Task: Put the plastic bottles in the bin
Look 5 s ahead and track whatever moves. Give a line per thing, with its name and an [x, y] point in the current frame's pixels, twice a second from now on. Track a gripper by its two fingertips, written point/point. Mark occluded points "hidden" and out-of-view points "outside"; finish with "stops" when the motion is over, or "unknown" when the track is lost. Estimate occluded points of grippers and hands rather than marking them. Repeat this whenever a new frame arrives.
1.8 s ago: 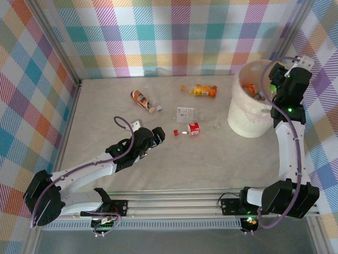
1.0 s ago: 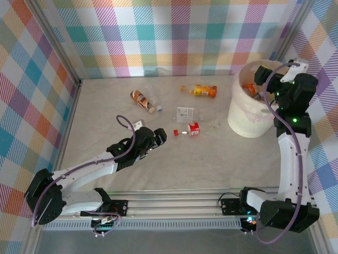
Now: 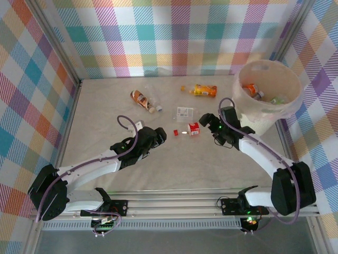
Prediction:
clear bottle with red label and cap: [199, 129] [199, 129] [200, 133] [201, 133] [200, 122] [213, 90] [254, 64] [267, 65] [253, 78] [250, 82] [252, 85]
robot's left gripper: [144, 141]/[160, 132] [139, 142]/[155, 133] [138, 142]/[154, 135] [145, 142]/[162, 135] [153, 135]/[169, 129] [161, 127]/[175, 122] [162, 129]/[176, 125] [162, 130]/[176, 125] [158, 130]/[173, 125] [156, 130]/[170, 124] [150, 133]/[166, 126]
robot's right gripper: [202, 121]/[214, 134] [205, 118]/[212, 134] [207, 124]/[212, 138] [210, 131]/[213, 139] [204, 110]/[208, 116] [204, 75]/[212, 74] [253, 49]/[264, 50] [272, 50]/[284, 51] [251, 64]/[265, 63] [245, 68]/[263, 67] [248, 64]/[265, 71]

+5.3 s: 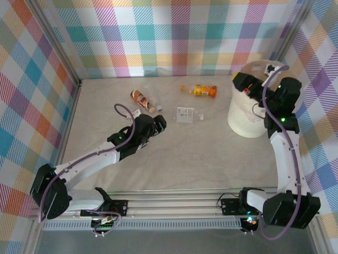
brown coffee bottle: [142, 101] [142, 101] [142, 101] [143, 100] [144, 100] [148, 99] [158, 94] [168, 90] [181, 93] [194, 96] [206, 97]
robot's left gripper: [144, 129]/[160, 120] [134, 114]/[148, 103] [142, 110]/[151, 103] [143, 113]/[152, 107] [144, 113]/[150, 109] [144, 117]/[148, 115] [148, 109]/[152, 107] [171, 107]/[174, 107] [191, 112]/[194, 114] [197, 115]/[199, 118] [197, 115]/[200, 118]
robot's right gripper: [234, 74]/[246, 79] [204, 101]/[215, 100] [209, 110]/[221, 107] [209, 111]/[221, 109] [209, 114]/[222, 112] [209, 113]/[222, 113] [207, 113]/[219, 113] [203, 102]/[210, 104] [198, 93]/[204, 96] [199, 86]/[203, 87] [200, 86]/[204, 87]

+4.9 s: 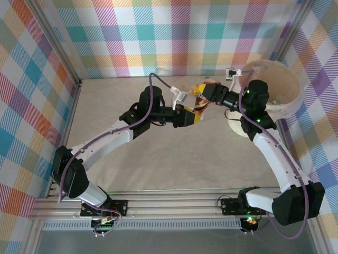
brown coffee bottle: [204, 98] [214, 94] [239, 77] [260, 75] [269, 88] [268, 96] stops
robot's left gripper: [197, 115]/[199, 118] [190, 111]/[201, 117] [158, 106]/[176, 108] [134, 115]/[154, 112] [129, 117]/[149, 114] [129, 118]/[149, 114] [132, 121]/[151, 116] [135, 120]/[153, 113] [139, 113]/[155, 104] [150, 107]/[164, 99] [151, 105]/[164, 98]
robot's right gripper: [200, 86]/[203, 87] [207, 84]/[214, 84] [235, 65]/[247, 66] [262, 53]/[275, 56] [267, 59]/[285, 62] [259, 58]/[280, 62] [240, 69]/[258, 73] [207, 91]/[219, 88] [191, 111]/[203, 108] [195, 110]/[208, 106] [194, 111]/[207, 107]

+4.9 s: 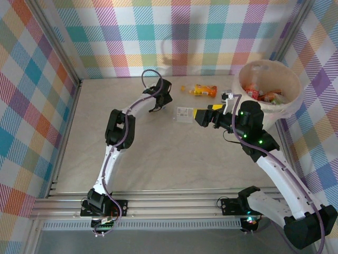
clear unlabelled bottle with white cap: [155, 97] [155, 97] [154, 98] [157, 98] [168, 99] [182, 103] [195, 107] [201, 108] [202, 106] [216, 95] [242, 78]
robot's left gripper: [151, 105]/[164, 98] [153, 103]/[161, 99] [152, 108]/[160, 104] [156, 100]/[164, 97] [183, 105]/[189, 105] [196, 114]/[199, 117] [200, 116]/[203, 121] [199, 114]/[204, 121] [193, 110]/[205, 120] [178, 103]/[194, 109] [146, 110]/[166, 108]
robot's right gripper: [195, 110]/[208, 107] [195, 113]/[208, 109] [196, 113]/[209, 109] [195, 109]/[208, 108] [191, 98]/[204, 99] [193, 98]/[207, 101] [191, 96]/[201, 100] [194, 95]/[201, 98] [196, 94]/[205, 96] [206, 86]/[214, 88] [245, 65]/[255, 70]

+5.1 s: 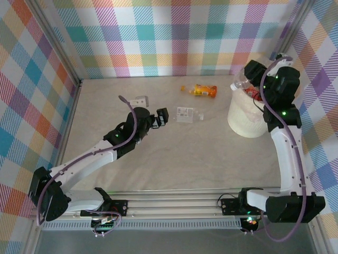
clear bottle with red label and cap: [253, 86] [253, 86] [260, 88] [262, 90] [263, 91] [265, 92] [265, 92] hidden [265, 88] stops
clear unlabelled bottle with white cap: [248, 74] [265, 67] [250, 84] [250, 86] [250, 88] stops
robot's left gripper: [143, 112]/[163, 109] [139, 115]/[158, 112] [138, 115]/[158, 112] [140, 117]/[159, 114] [143, 117]/[162, 114] [143, 116]/[162, 113] [143, 117]/[162, 115] [151, 116]/[170, 114] [163, 110]/[181, 109] [174, 100]/[190, 102] [179, 112]/[192, 113]
robot's right gripper: [252, 62]/[262, 68] [265, 56]/[276, 63] [249, 59]/[265, 63] [254, 63]/[266, 67] [253, 69]/[263, 73] [255, 82]/[264, 86] [251, 90]/[256, 92] [254, 86]/[262, 89] [237, 90]/[251, 94] [215, 117]/[225, 113] [210, 118]/[219, 117]

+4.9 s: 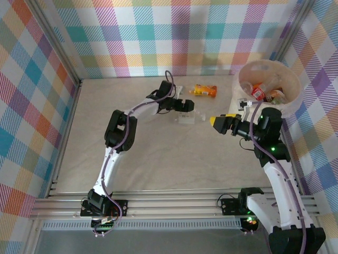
square clear bottle with white label: [190, 116] [194, 124] [195, 126] hidden hidden [194, 120] [198, 113] [204, 110] [208, 107] hidden hidden
robot's left gripper: [181, 106]/[193, 107] [180, 124]/[193, 129] [185, 124]/[202, 132] [184, 127]/[200, 135] [184, 131]/[199, 138] [176, 130]/[189, 135] [182, 119]/[196, 125] [192, 121]/[205, 131] [192, 118]/[206, 128] [175, 112]/[195, 122] [142, 114]/[165, 115]
robot's right gripper: [211, 118]/[220, 116] [208, 119]/[217, 118] [209, 117]/[217, 117] [209, 117]/[218, 117] [210, 116]/[219, 116] [214, 111]/[224, 113] [207, 107]/[214, 113] [200, 105]/[206, 109] [201, 103]/[207, 105] [206, 89]/[213, 90] [225, 64]/[237, 64]

